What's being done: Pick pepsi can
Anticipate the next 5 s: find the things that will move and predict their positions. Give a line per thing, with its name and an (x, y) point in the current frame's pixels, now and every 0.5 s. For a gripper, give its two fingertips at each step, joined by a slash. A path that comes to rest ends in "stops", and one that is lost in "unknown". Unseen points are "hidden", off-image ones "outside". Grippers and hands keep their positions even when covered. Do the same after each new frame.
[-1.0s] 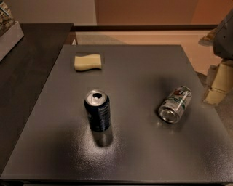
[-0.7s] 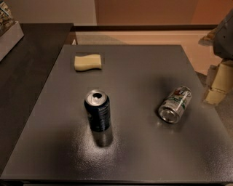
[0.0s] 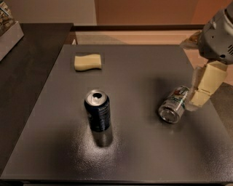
blue pepsi can: (98, 110) (98, 110) (98, 110) (98, 110) (98, 110) (98, 110) (98, 110) (97, 111) (96, 113) (97, 98) (98, 83)
robot gripper: (189, 109)/(181, 45) (168, 114)/(158, 50) (154, 118)/(145, 53) (122, 130)/(120, 63) (104, 135)/(107, 68) (101, 140)/(106, 74) (99, 143)/(104, 76) (93, 129)/(98, 88) (90, 122)/(95, 93) (90, 106)/(96, 76) (90, 90)/(98, 60)

